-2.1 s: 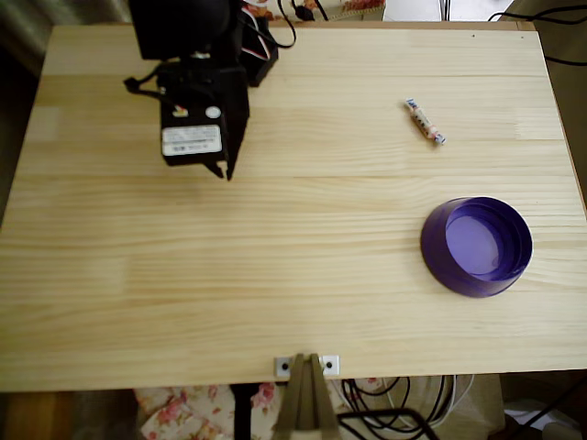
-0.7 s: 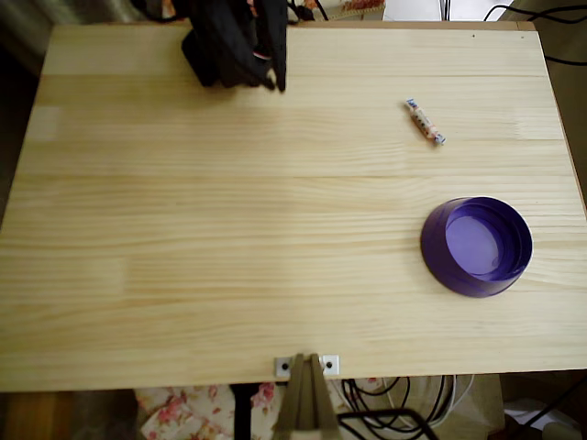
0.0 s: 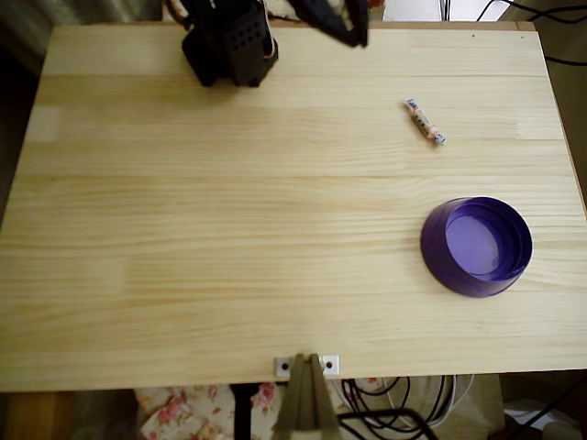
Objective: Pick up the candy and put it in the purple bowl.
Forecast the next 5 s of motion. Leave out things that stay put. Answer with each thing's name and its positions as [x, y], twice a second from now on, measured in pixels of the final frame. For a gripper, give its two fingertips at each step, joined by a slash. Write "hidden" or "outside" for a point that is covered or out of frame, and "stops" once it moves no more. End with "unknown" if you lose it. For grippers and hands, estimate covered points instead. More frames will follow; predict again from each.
wrapped candy: [425, 121] [425, 121] [425, 121] [425, 121] [425, 121] [425, 121] [425, 121] [425, 121] [425, 121] [434, 120] [445, 125]
black robot gripper: [355, 47]/[365, 47] [382, 43]/[392, 42] [388, 39]/[398, 38] [411, 56]/[422, 53] [429, 74]/[445, 69] [405, 107]/[429, 95] [395, 118]/[420, 102] [404, 123]/[429, 107] [412, 126]/[438, 110] [427, 125]/[440, 116] [437, 132]/[452, 121]

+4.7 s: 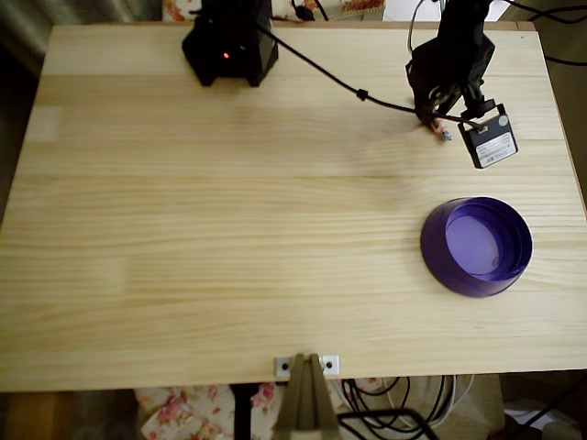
wrapped candy: [432, 119] [453, 129] [488, 146] [516, 185] [502, 219] [487, 235] [481, 244] stops
black robot gripper: [426, 124]/[438, 115] [445, 137]/[461, 125] [478, 157]/[497, 143] [503, 195]/[524, 180] [488, 227]/[508, 214] [477, 237]/[505, 219] [487, 219]/[506, 208] [457, 195]/[467, 192] [392, 181]/[401, 179] [323, 175]/[331, 176] [253, 194]/[259, 198]

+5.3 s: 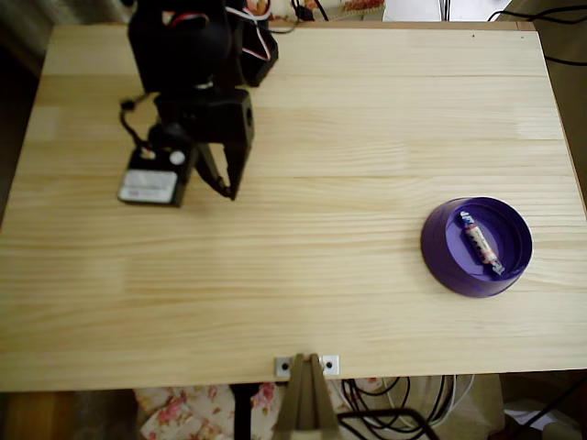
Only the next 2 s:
black robot gripper: [227, 196]/[233, 200] [219, 188]/[225, 191] [217, 182]/[224, 186] stops

